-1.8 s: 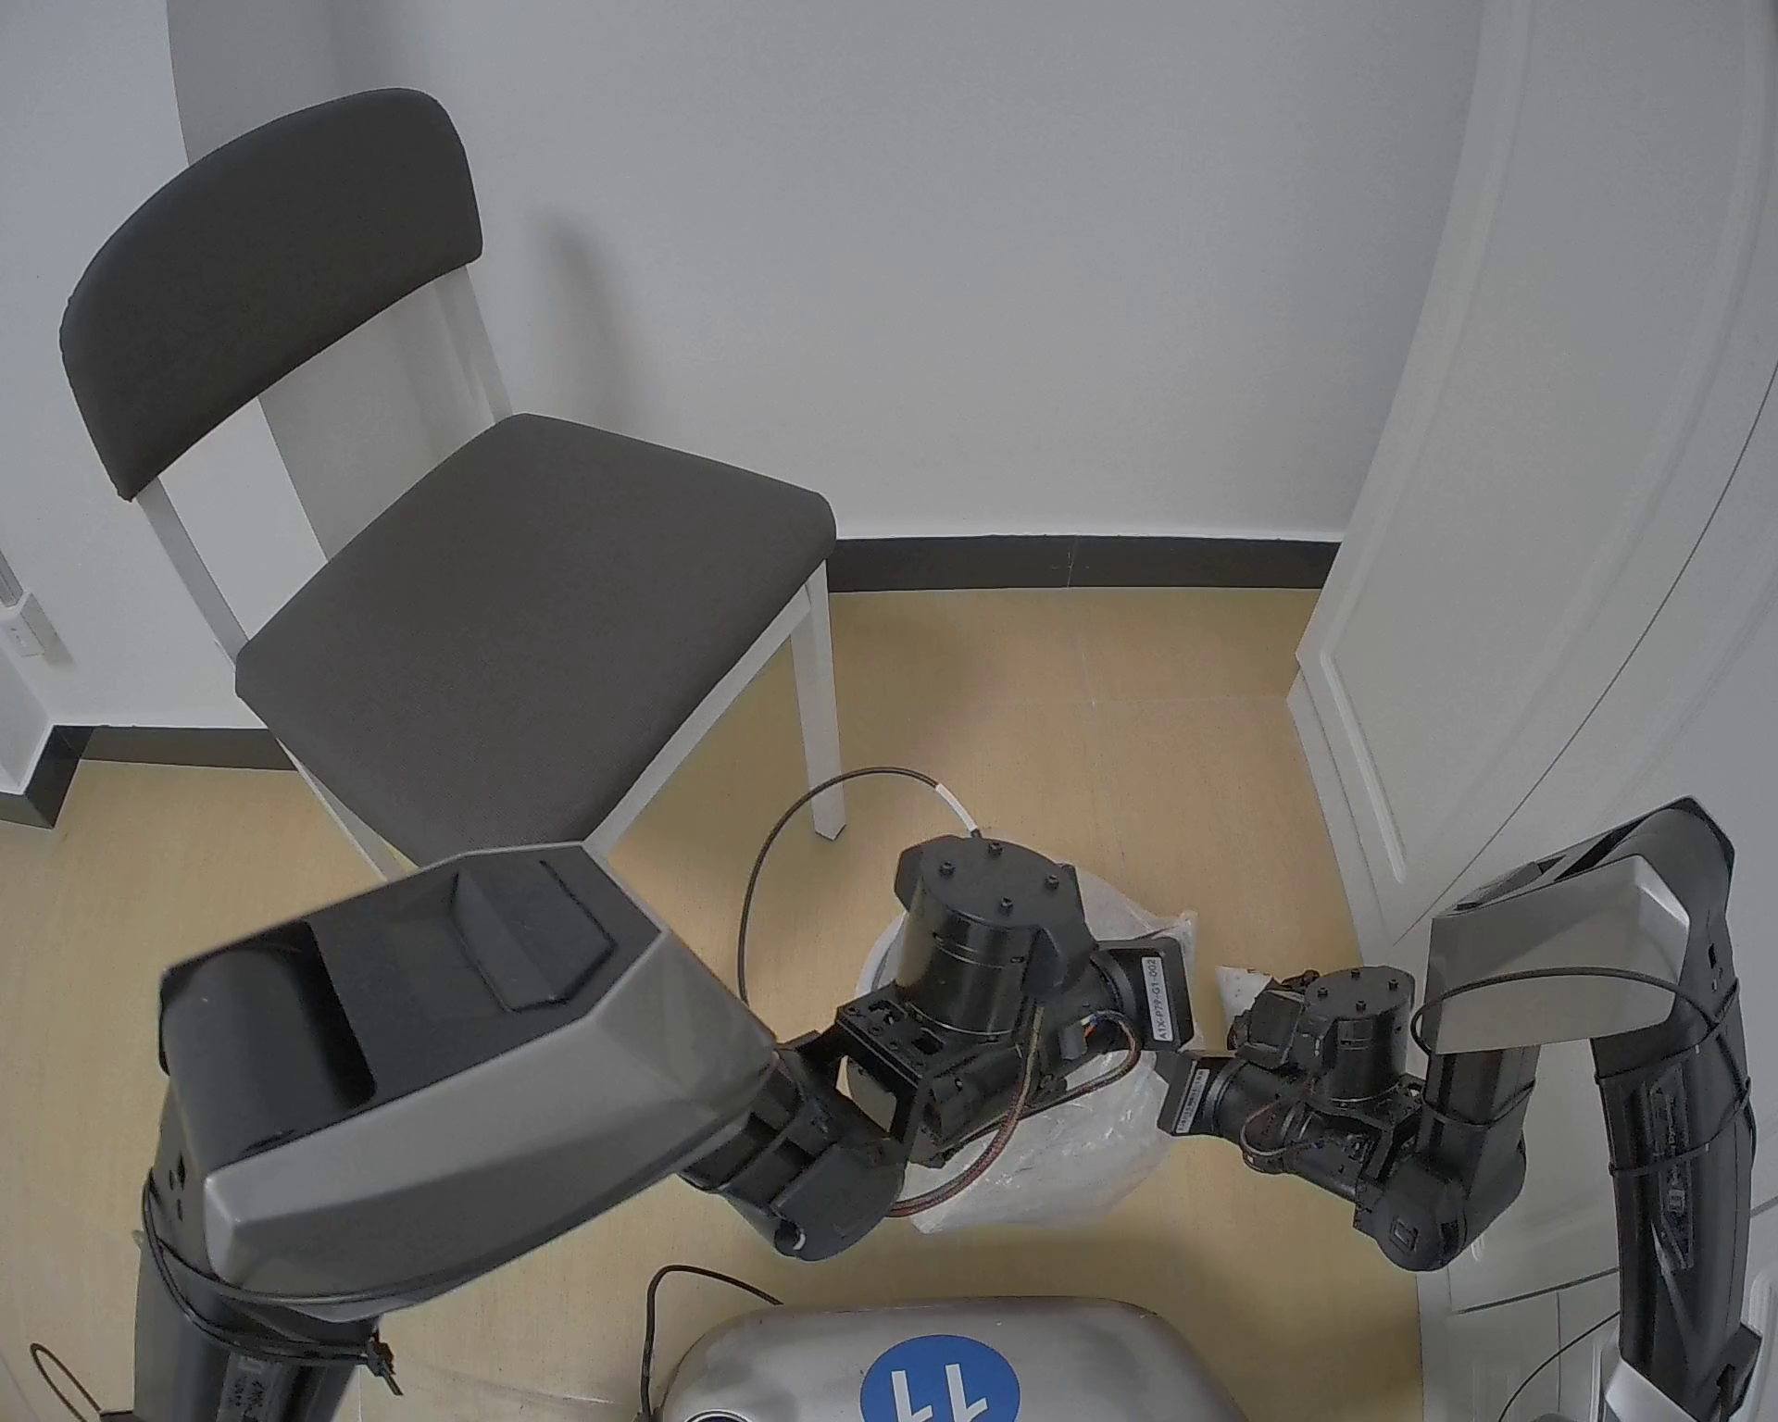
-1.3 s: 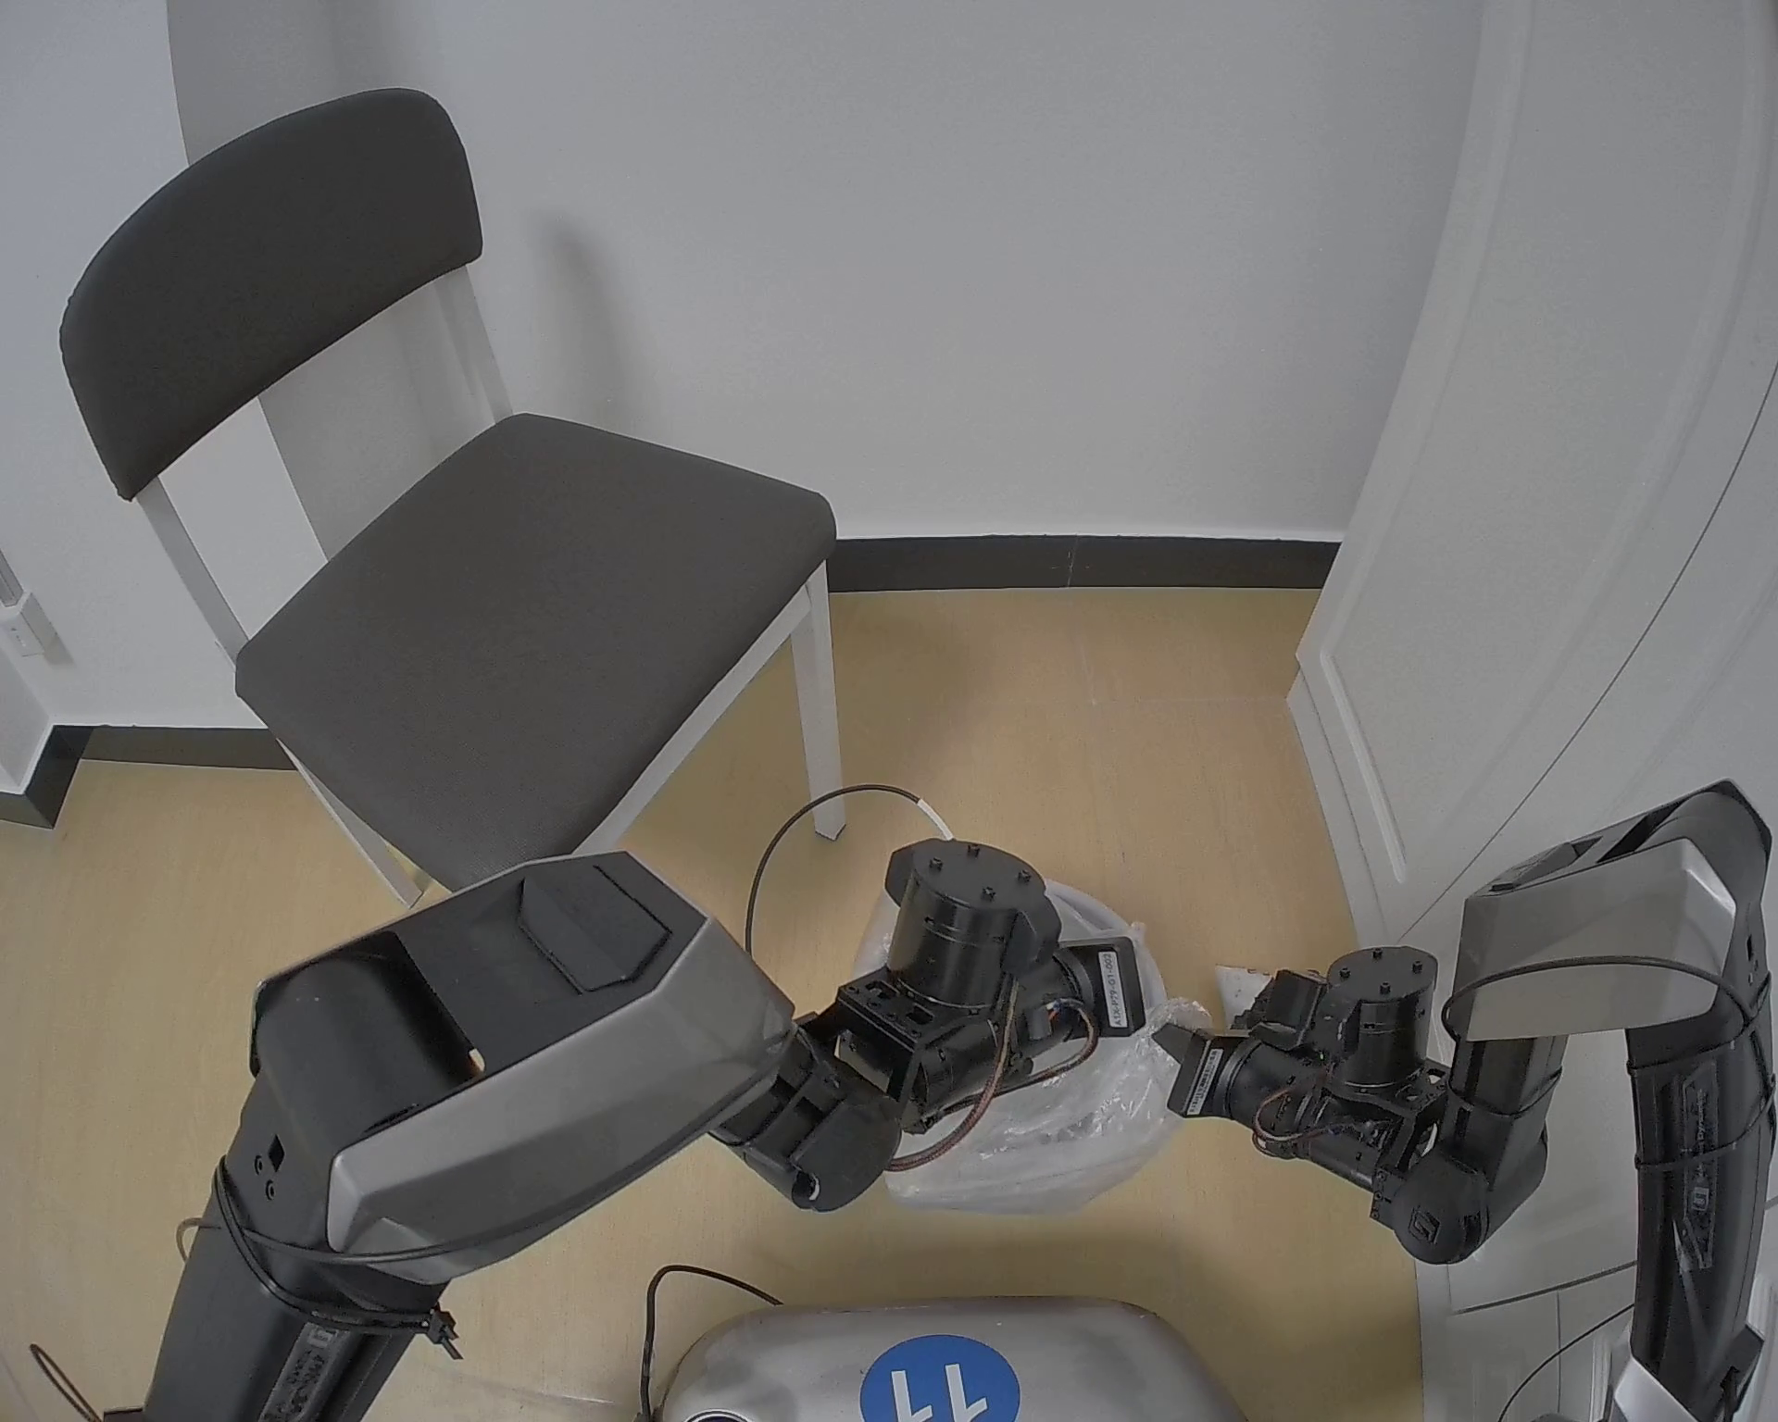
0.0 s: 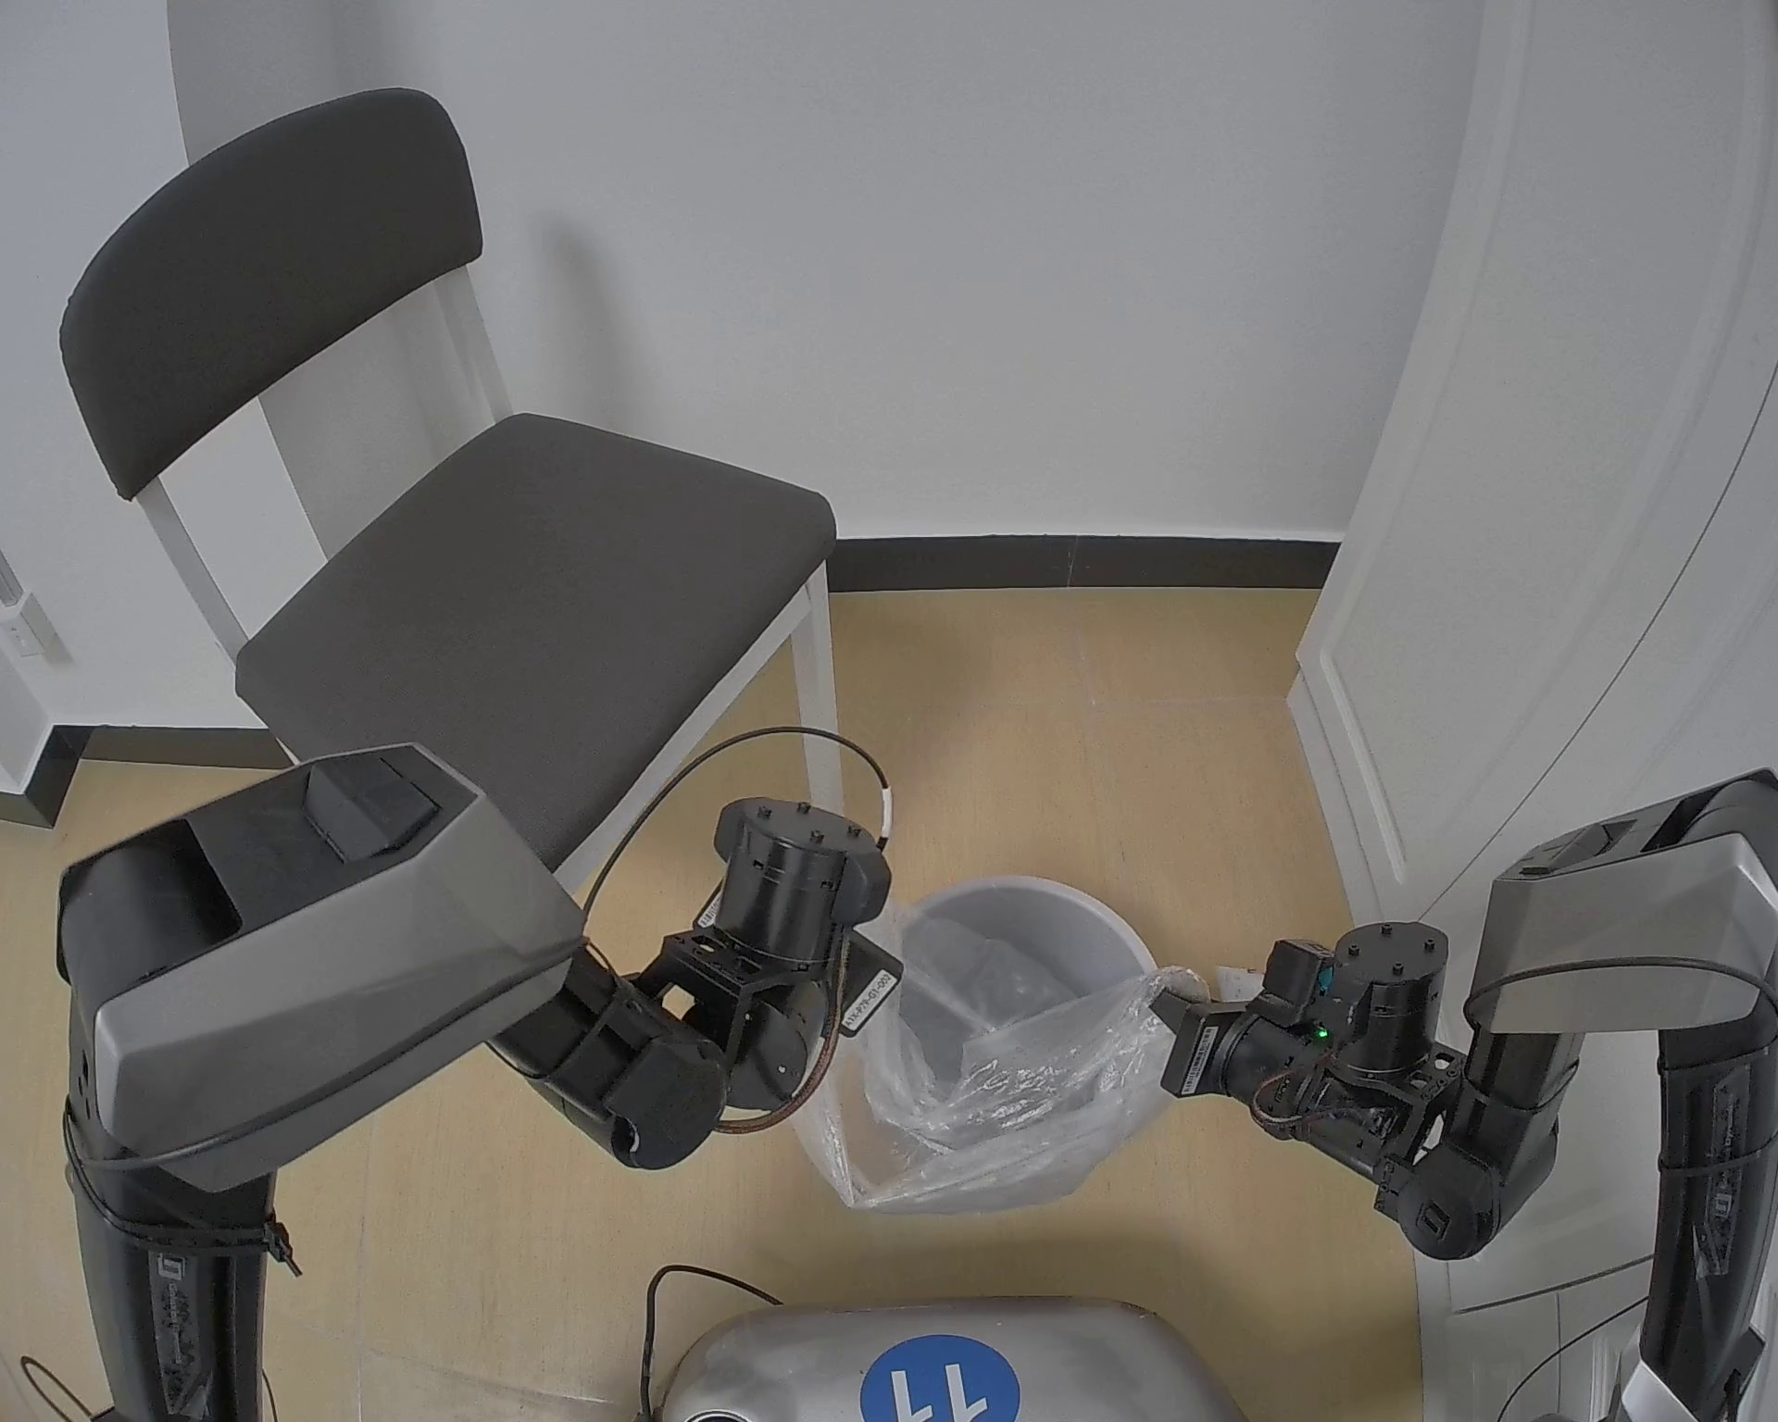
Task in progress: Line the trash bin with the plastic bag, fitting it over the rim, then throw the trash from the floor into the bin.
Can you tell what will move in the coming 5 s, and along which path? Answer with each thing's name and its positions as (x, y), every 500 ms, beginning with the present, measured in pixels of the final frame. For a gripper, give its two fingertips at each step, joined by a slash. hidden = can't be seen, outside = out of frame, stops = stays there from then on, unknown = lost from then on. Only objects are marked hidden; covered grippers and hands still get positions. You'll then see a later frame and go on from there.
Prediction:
clear plastic bag: (978, 1066) (978, 1064) (986, 1055) (1047, 1029) (1052, 1012) (1015, 1027) (954, 1040) (912, 1028) (942, 1006) (967, 1013) (956, 1050)
robot's left gripper: (820, 903)/(827, 907) (802, 902)/(809, 906) (978, 906)/(986, 908) (1107, 838)/(1116, 838) (1141, 815)/(1150, 814) (1031, 854)/(1038, 853) (832, 878)/(839, 876) (795, 813)/(802, 811) (834, 781)/(841, 779) (878, 812)/(885, 810) (944, 899)/(952, 897)
robot's right gripper: (1153, 995)/(1158, 995) (1153, 996)/(1159, 996) (1155, 995)/(1160, 995) (1179, 935)/(1185, 934) (1196, 855)/(1201, 854) (1133, 885)/(1139, 884) (955, 887)/(961, 887) (909, 884)/(915, 884) (1029, 852)/(1034, 853) (1029, 872)/(1033, 874) (1012, 939)/(1017, 940)

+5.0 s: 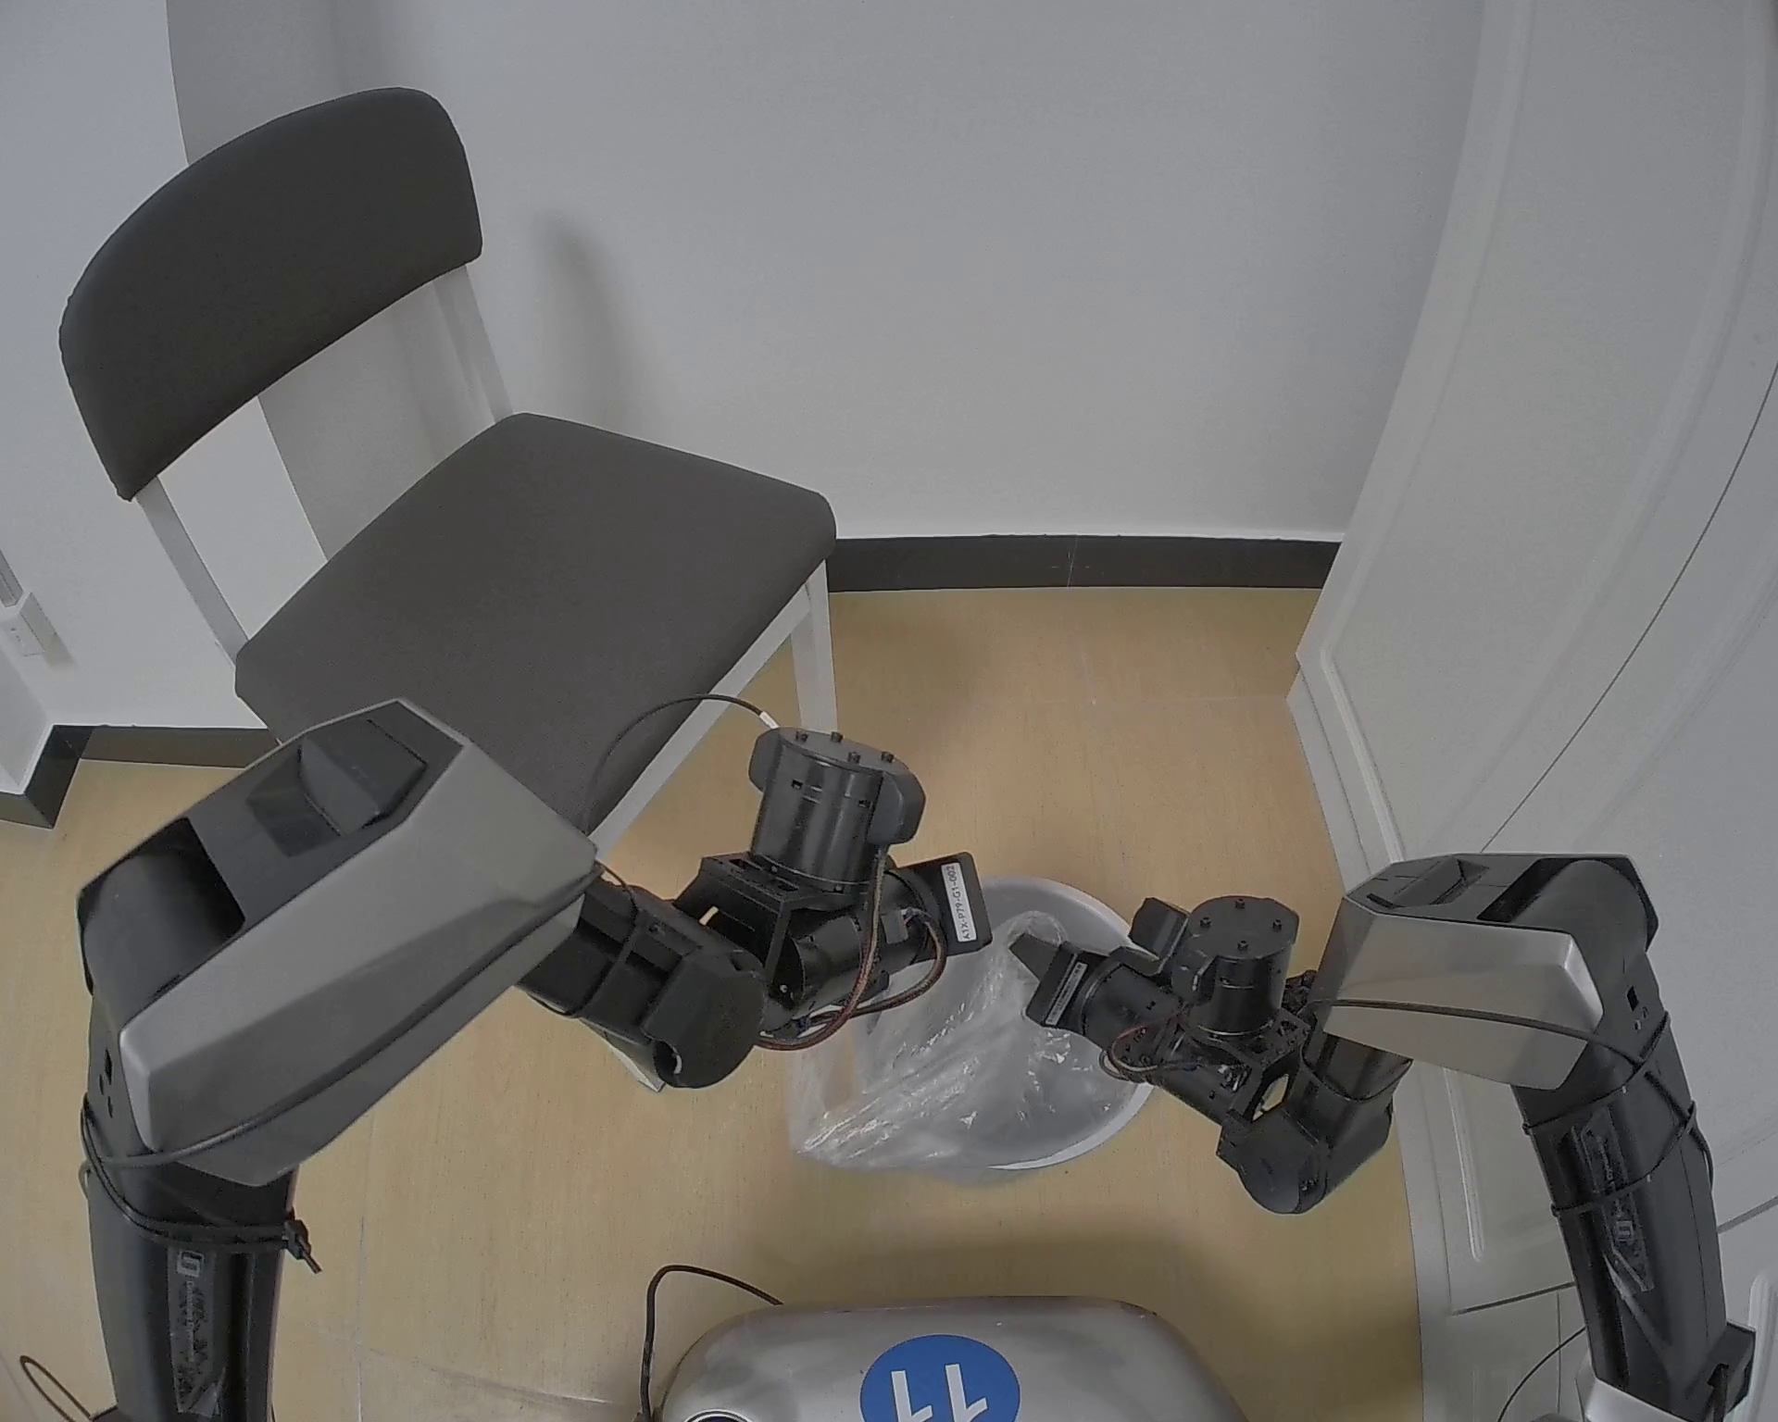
clear plastic bag: (956, 1050) (1017, 1055) (1028, 1061) (1014, 1042) (1000, 1024) (1002, 1019) (1013, 1024) (1020, 1028) stops
robot's left gripper: (944, 899)/(952, 897) (1041, 891)/(1048, 890) (1100, 942)/(1107, 942) (992, 849)/(998, 847) (987, 781)/(993, 779) (999, 796)/(1005, 795) (1048, 840)/(1054, 839) (1077, 877)/(1082, 876) (1045, 852)/(1051, 851) (1011, 811)/(1017, 810) (957, 863)/(963, 862)
robot's right gripper: (1012, 939)/(1017, 940) (1142, 985)/(1147, 986) (1172, 970)/(1177, 971) (1152, 968)/(1157, 969) (1110, 918)/(1115, 919) (1043, 943)/(1047, 945) (1114, 956)/(1118, 957) (1136, 926)/(1140, 927) (1149, 958)/(1154, 958) (1182, 941)/(1186, 941) (1190, 927)/(1195, 927)

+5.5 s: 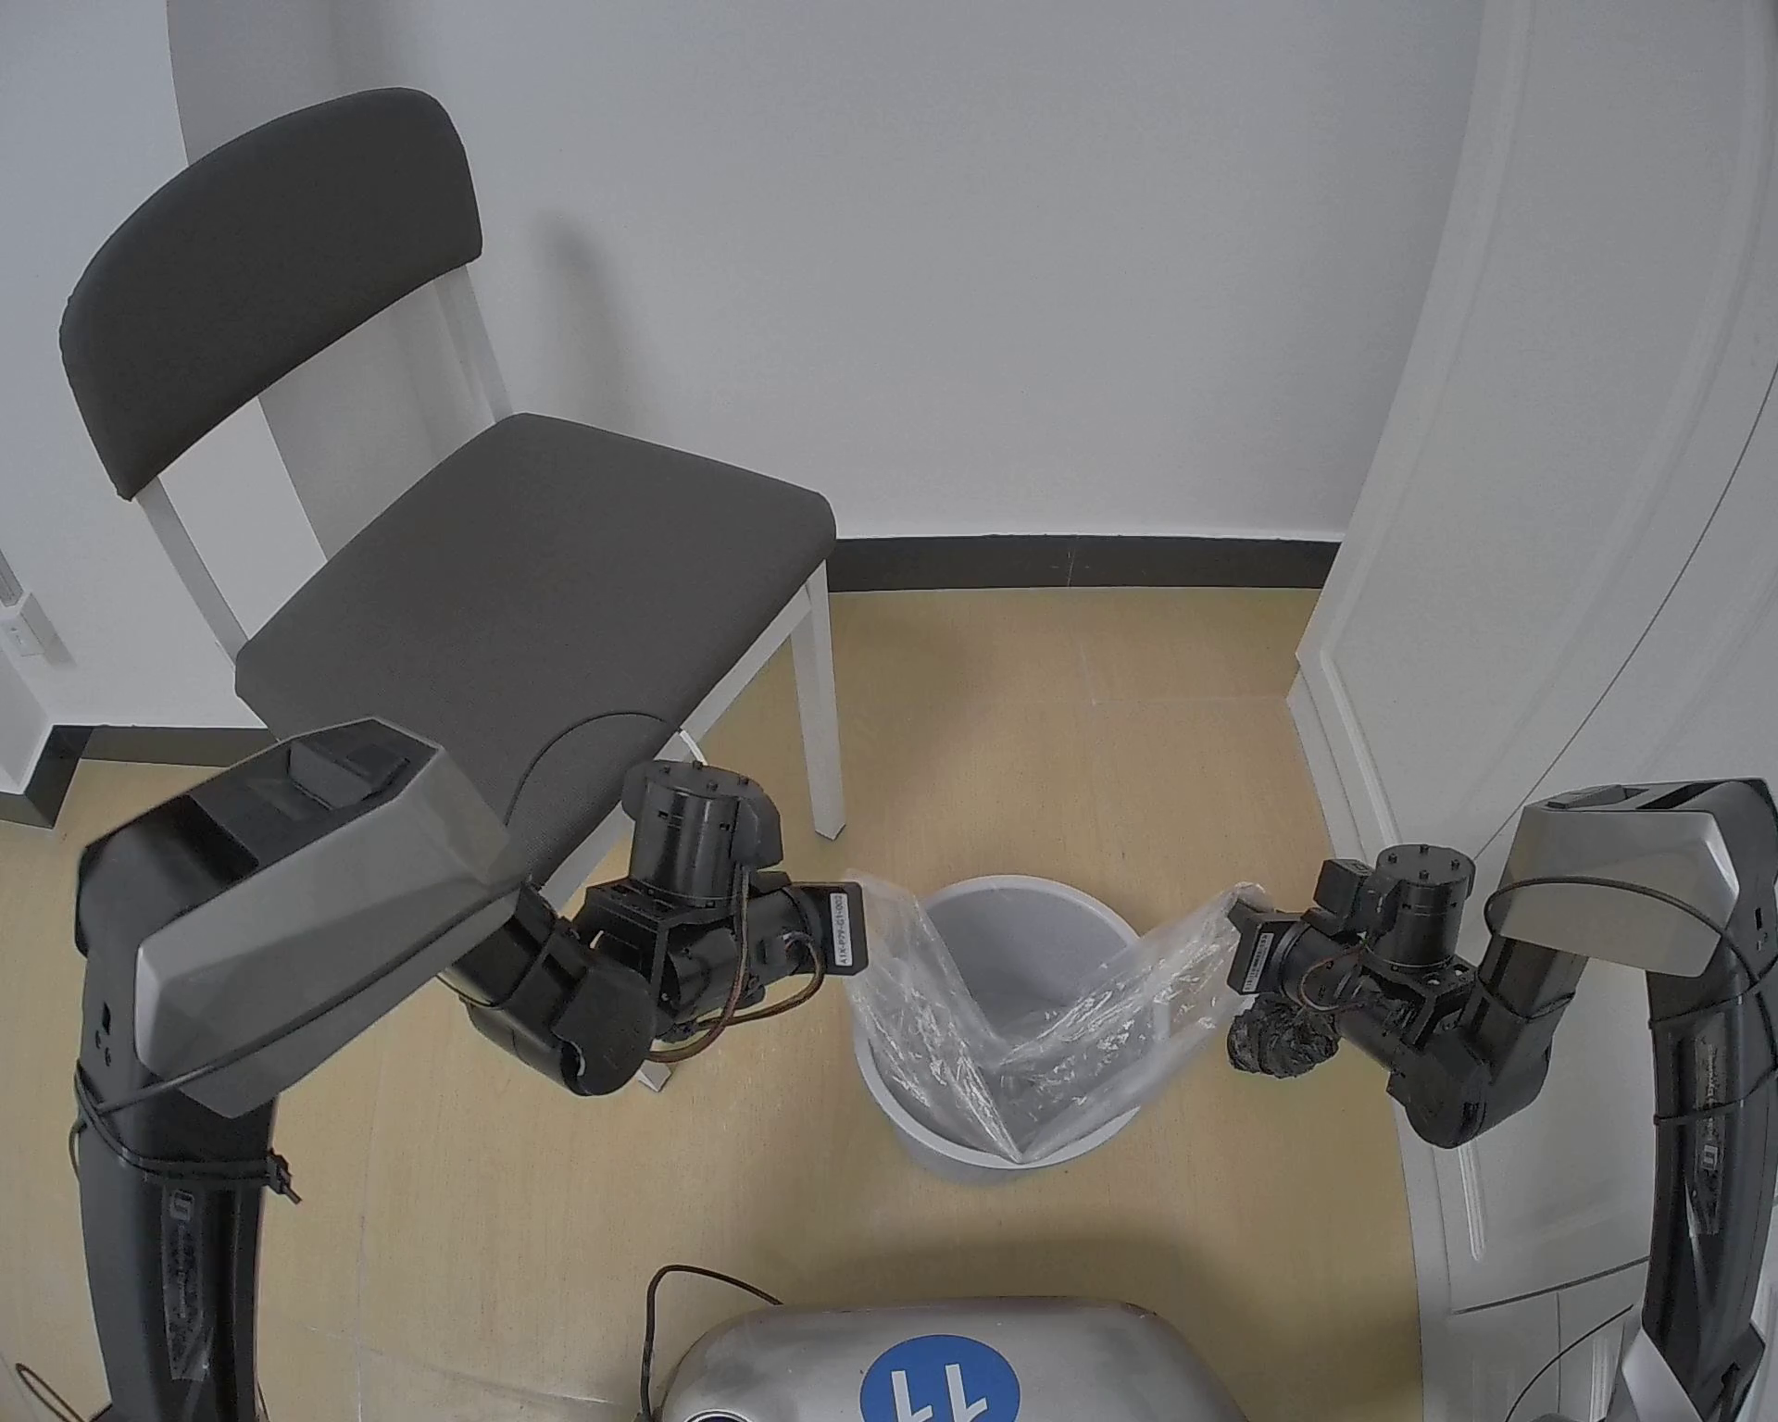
clear plastic bag: (1028, 1033) (1028, 1047) (1028, 1061) (1028, 1058) (1028, 1056) (1022, 1055) (1014, 1069) (1011, 1083) (1007, 1091) stops
robot's left gripper: (841, 903)/(848, 904) (769, 948)/(776, 950) (793, 954)/(800, 956) (859, 875)/(866, 875) (833, 938)/(840, 938) (768, 968)/(774, 969) (760, 994)/(766, 995) (762, 1027)/(768, 1029) (733, 1068)/(739, 1071) (742, 1060)/(748, 1063) (750, 1061)/(756, 1063)
robot's right gripper: (1231, 907)/(1236, 907) (1272, 943)/(1277, 943) (1263, 983)/(1268, 981) (1270, 864)/(1275, 863) (1241, 934)/(1246, 933) (1267, 987)/(1273, 985) (1267, 1019)/(1273, 1017) (1243, 1055)/(1249, 1053) (1263, 1078)/(1268, 1075) (1248, 1090)/(1253, 1087) (1226, 1102)/(1259, 1083)

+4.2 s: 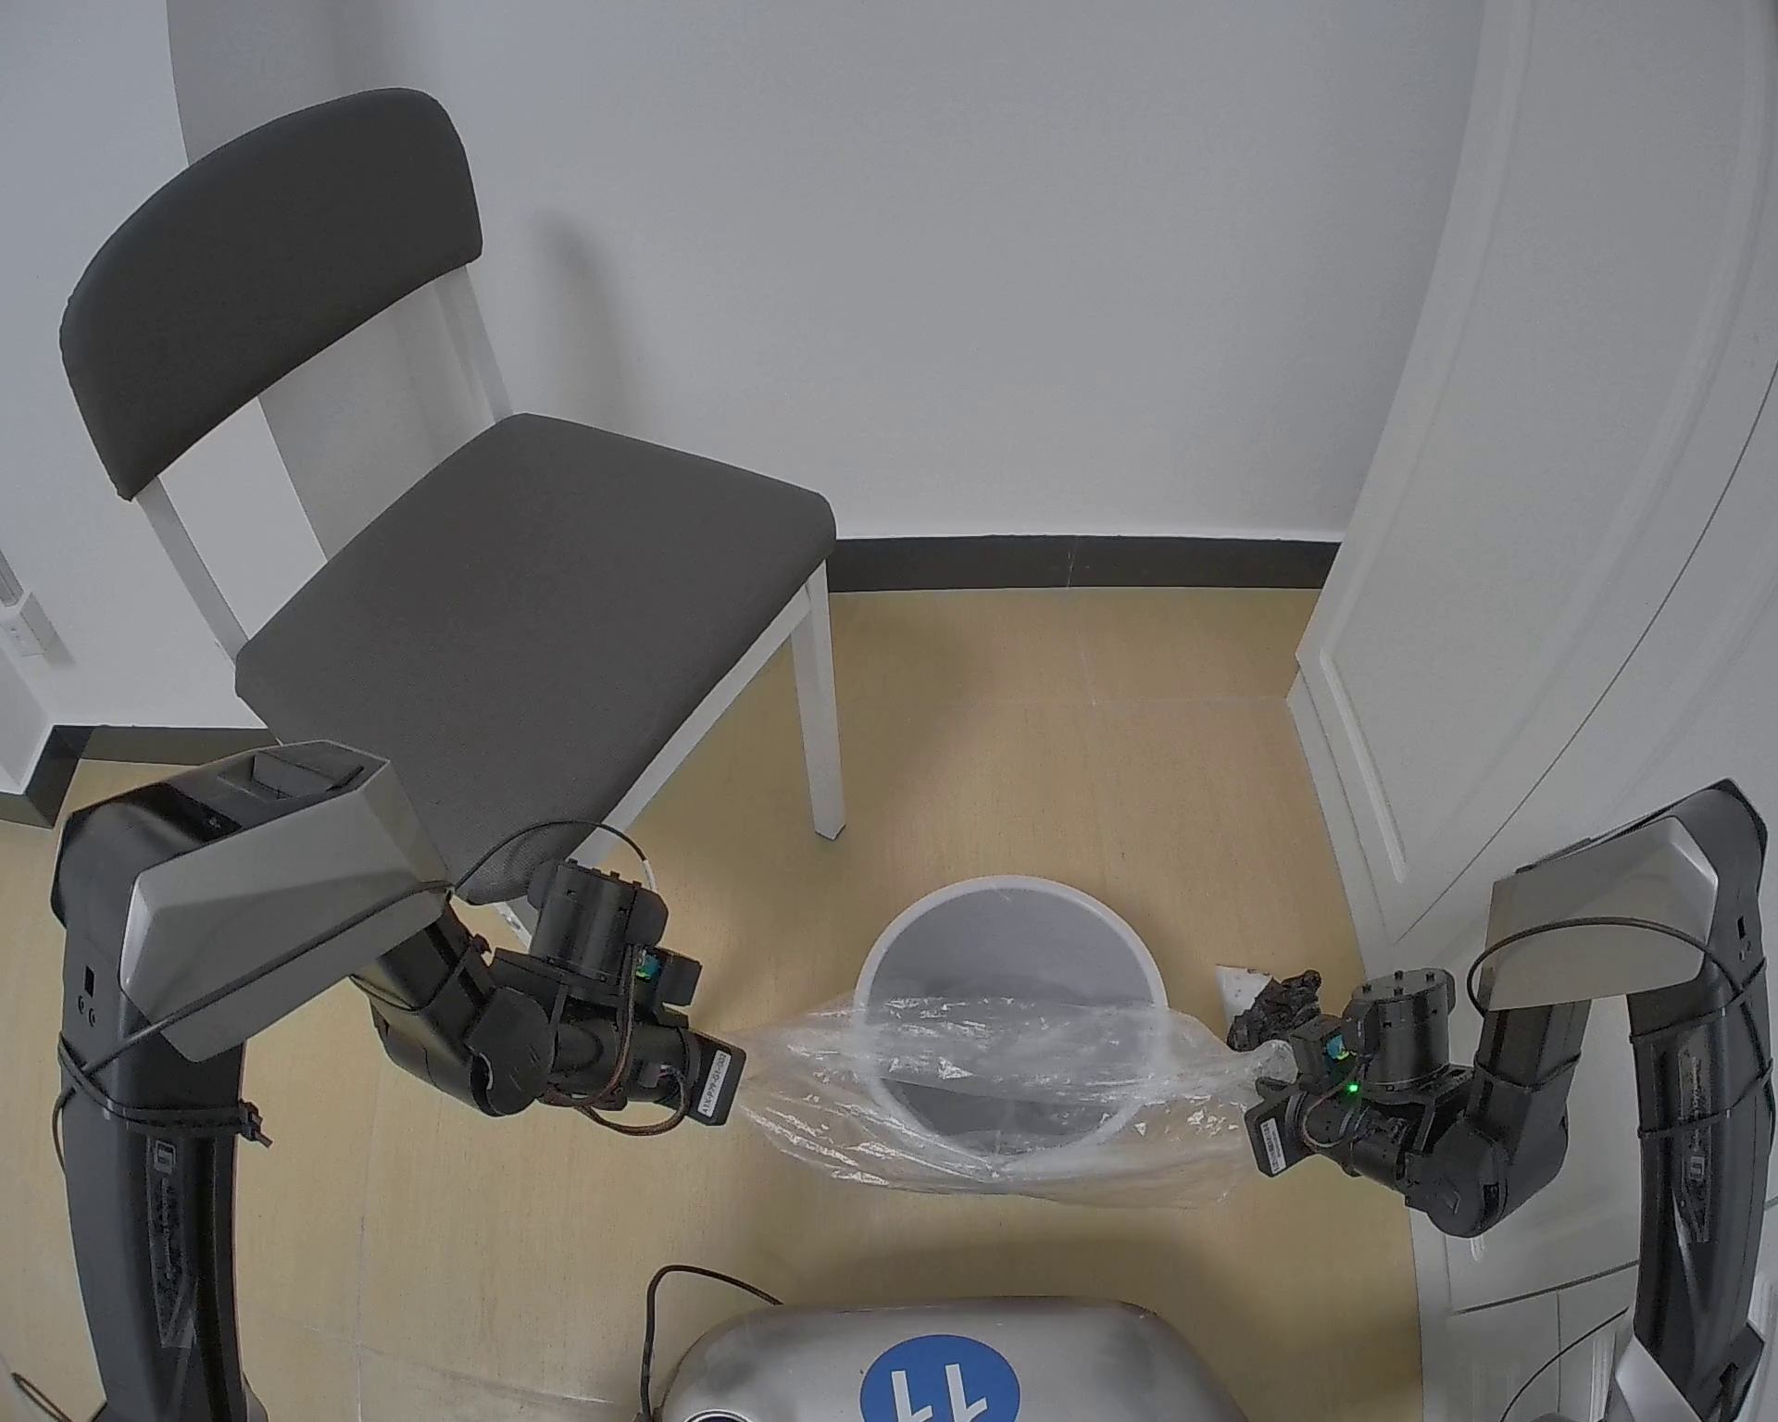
clear plastic bag: (1006, 1094) (1008, 1099) (1010, 1103) (1014, 1104) (1019, 1101) (1020, 1100) (1015, 1100) (1008, 1100) (1003, 1099) (1003, 1097) (1003, 1031)
robot's left gripper: (730, 1067)/(736, 1070) (748, 1060)/(754, 1063) (748, 1057)/(754, 1060) (742, 1053)/(748, 1055) (731, 1060)/(737, 1062) (739, 1056)/(745, 1059) (700, 1020)/(805, 1078) (679, 947)/(779, 1033) (571, 802)/(677, 878) (523, 735)/(636, 816) (512, 720)/(626, 802)
robot's right gripper: (1264, 1085)/(1269, 1082) (1240, 1089)/(1245, 1086) (1198, 1111)/(1296, 1053) (1240, 1091)/(1320, 1032) (1288, 1045)/(1360, 989) (1246, 995)/(1349, 948) (1124, 1061)/(1223, 952) (1023, 1085)/(1102, 961) (1002, 1110)/(1072, 991) (1015, 1051)/(1037, 1018) (1042, 885)/(1047, 880)

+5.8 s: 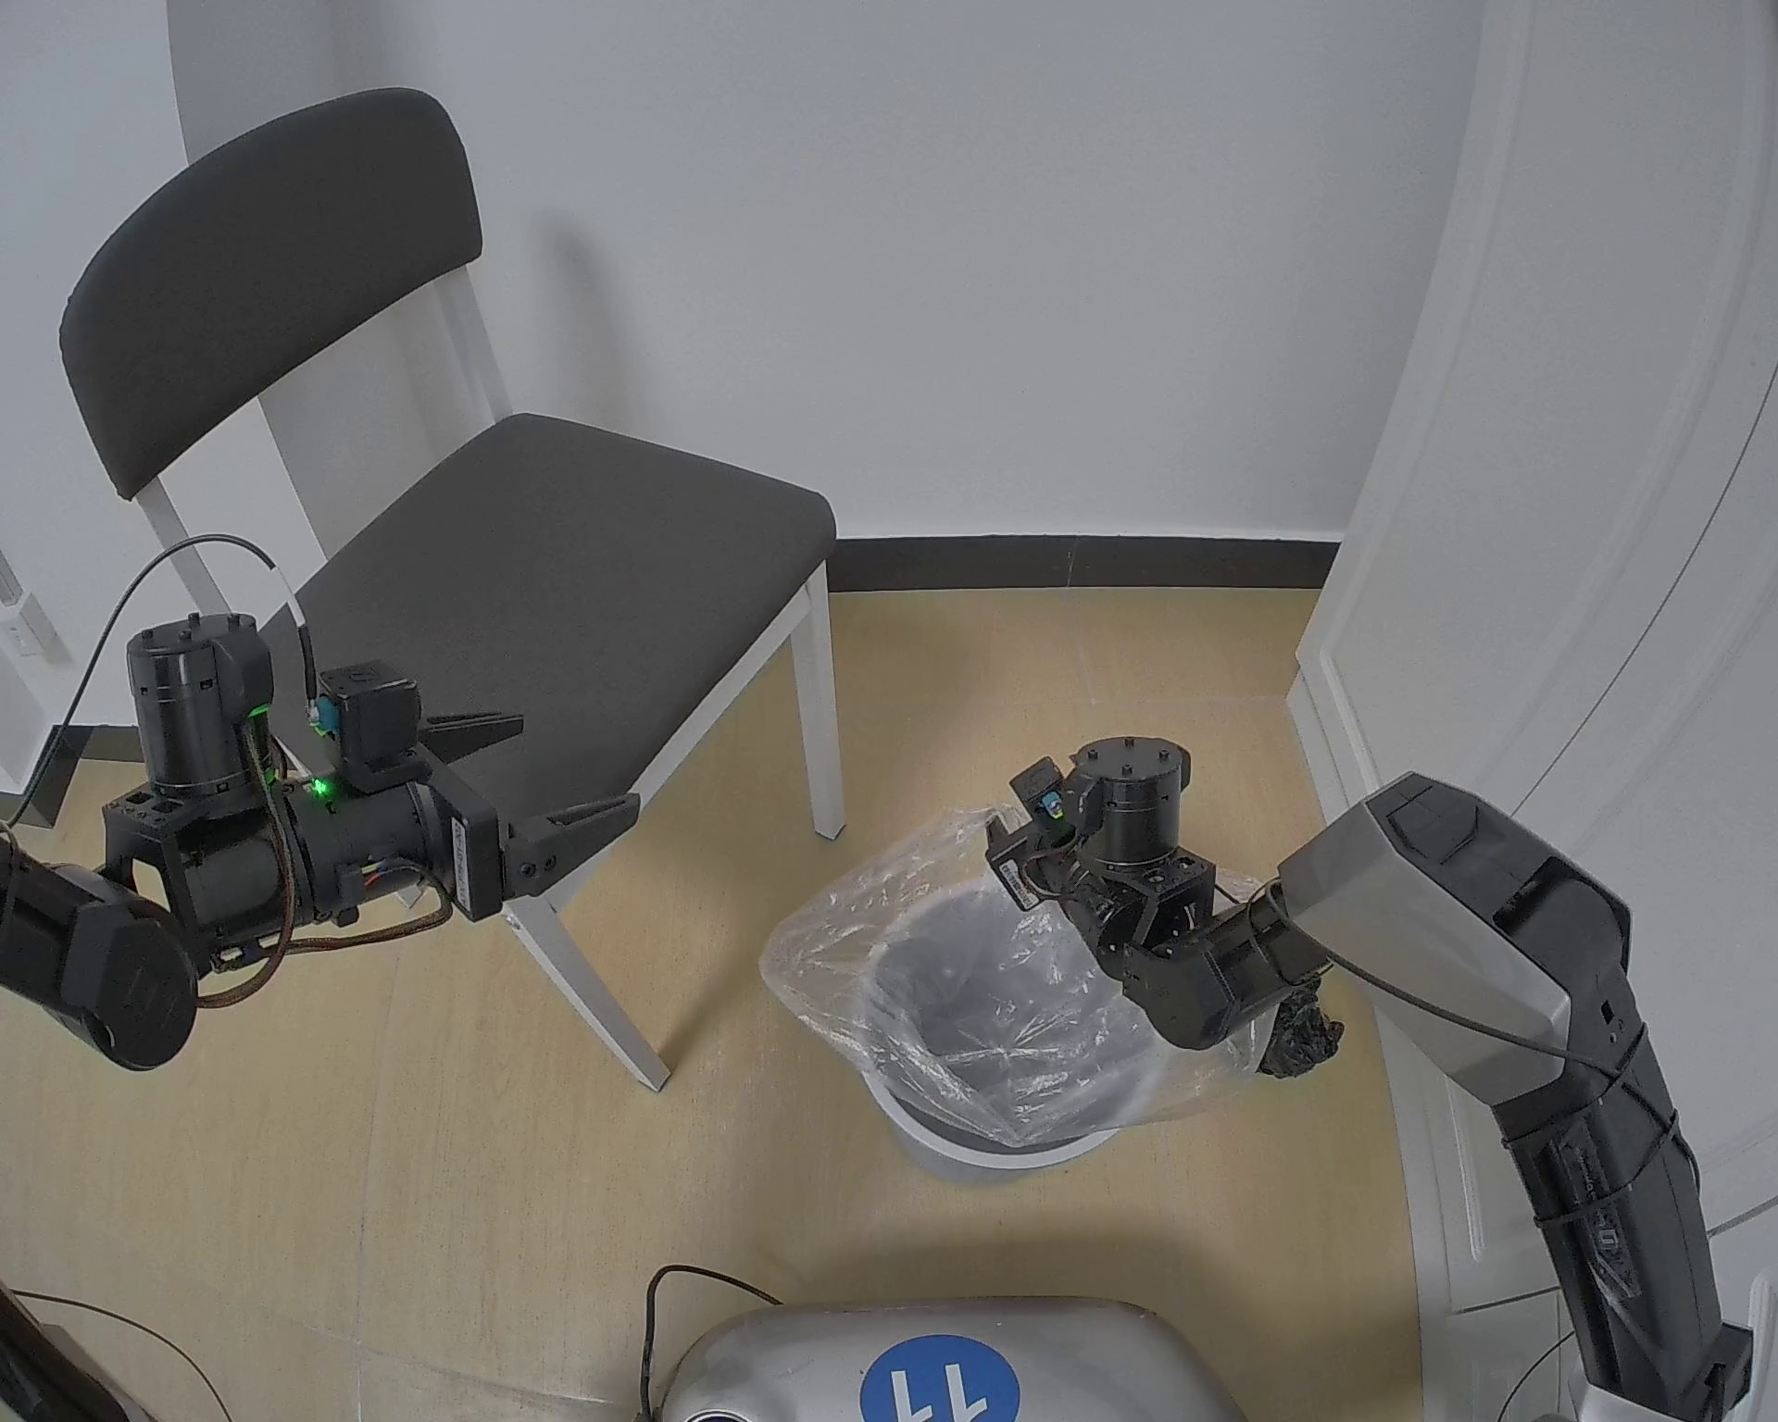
robot's left gripper: (519, 729)/(631, 806) (547, 699)/(654, 766) (561, 717)/(664, 776) (550, 701)/(653, 758) (553, 699)/(656, 755) (554, 701)/(656, 757) (554, 700)/(657, 756) (558, 705)/(662, 762) (578, 747)/(683, 845) (678, 845)/(816, 913) (781, 889)/(918, 920)
robot's right gripper: (996, 817)/(1074, 764) (1024, 846)/(1140, 779) (998, 1021)/(1120, 922) (954, 1160)/(1059, 1052) (976, 1150)/(1006, 1119) (969, 1172)/(974, 1167) (961, 1171)/(966, 1165) (965, 1155)/(993, 1127) (952, 1209)/(1057, 1101) (1061, 1034)/(1191, 960) (1127, 927)/(1244, 896)

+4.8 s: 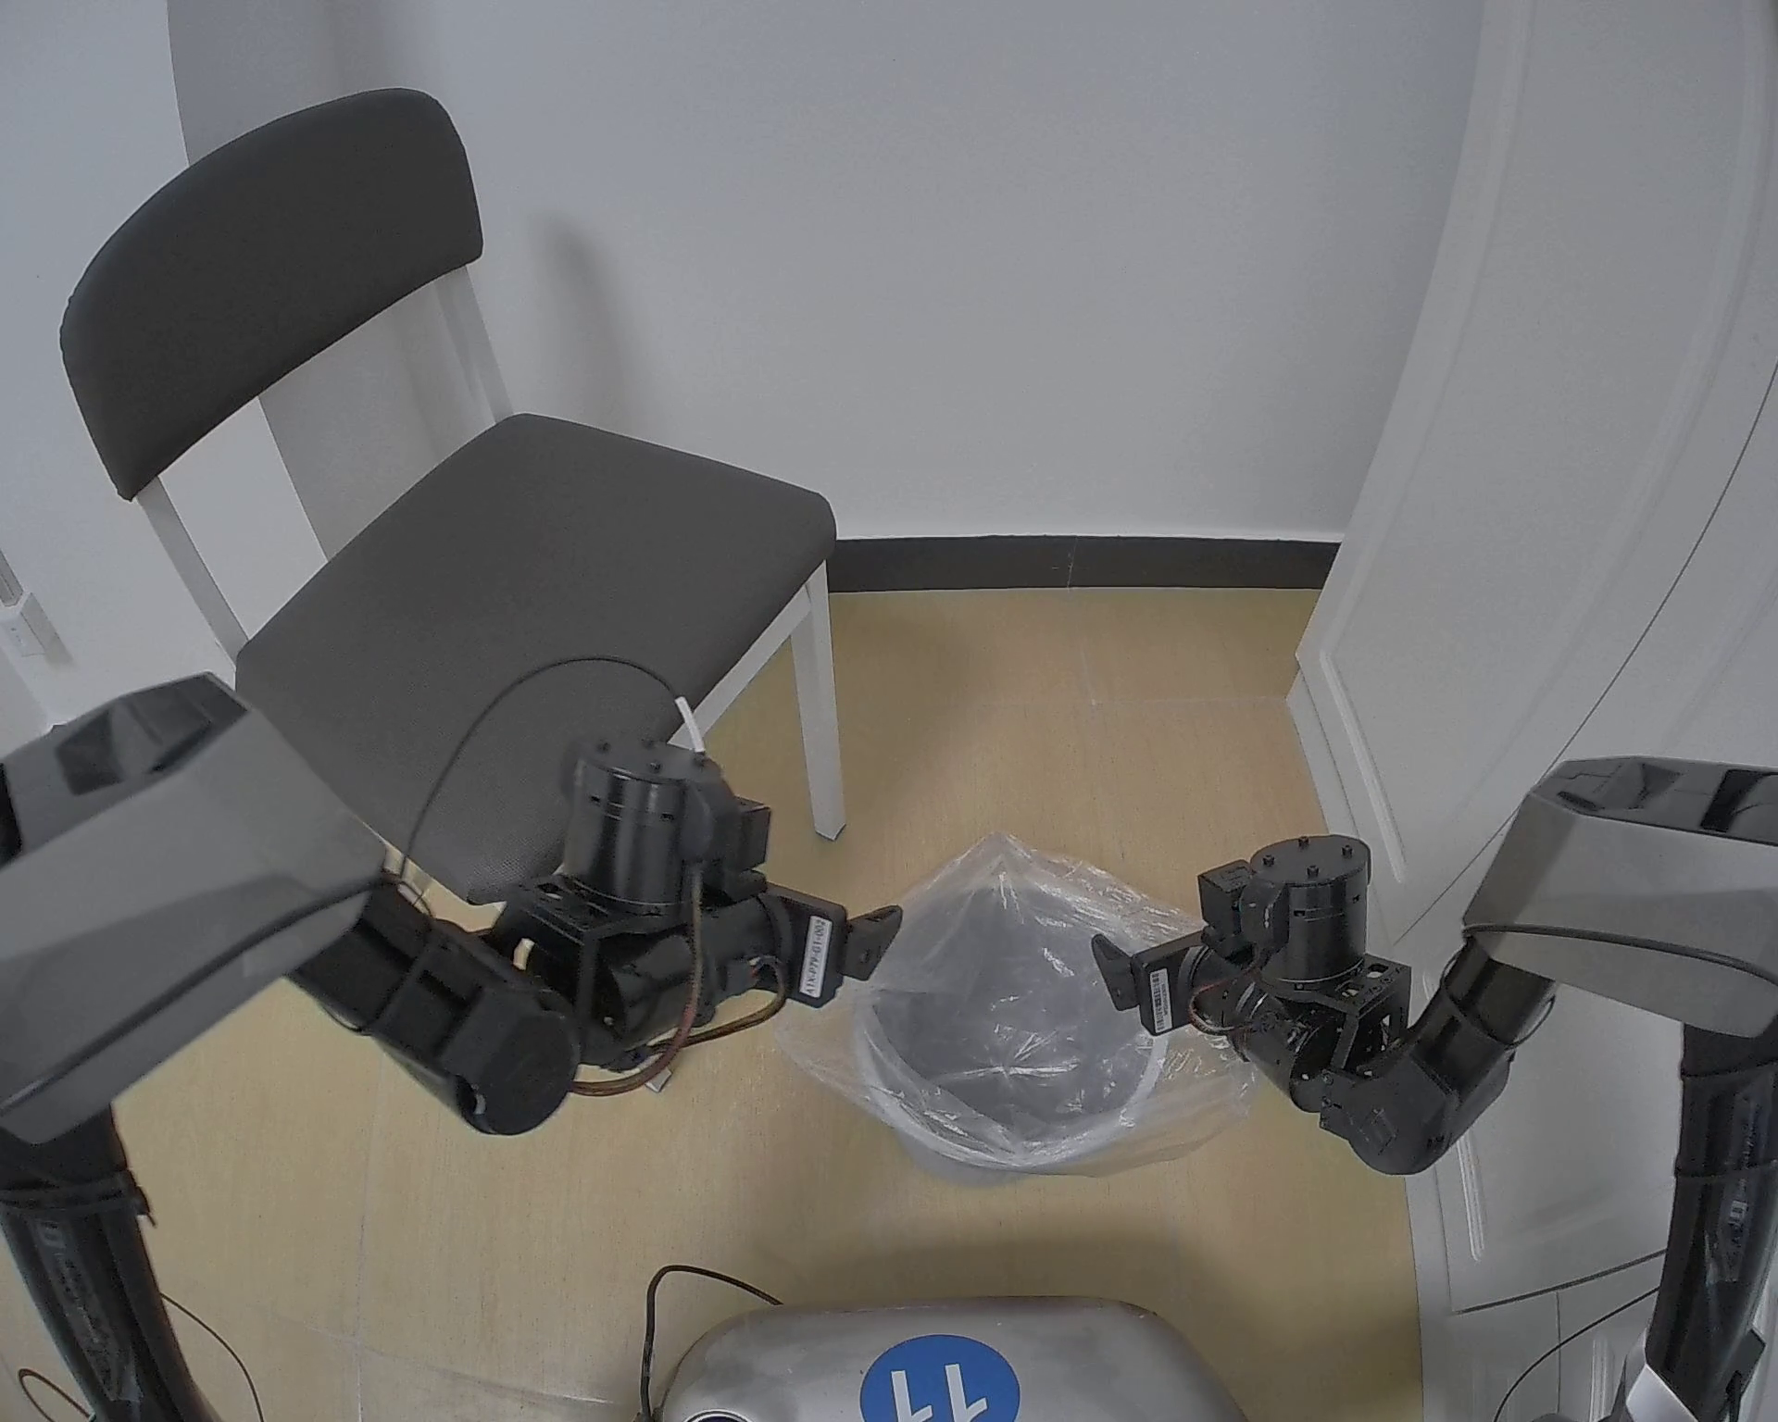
robot's left gripper: (748, 874)/(890, 918) (784, 905)/(912, 928) (779, 916)/(902, 937) (783, 922)/(906, 941) (801, 934)/(925, 955) (755, 896)/(875, 907) (743, 885)/(861, 893) (747, 894)/(863, 900) (739, 932)/(853, 941) (726, 925)/(843, 936) (707, 959)/(827, 980)
robot's right gripper: (1105, 941)/(1230, 896) (1143, 914)/(1254, 893) (1123, 878)/(1233, 865) (1108, 855)/(1220, 843) (1095, 862)/(1209, 849) (1100, 859)/(1212, 847) (1116, 842)/(1226, 833) (1126, 863)/(1232, 856) (1130, 886)/(1234, 879) (1137, 900)/(1243, 888) (1183, 954)/(1289, 932)

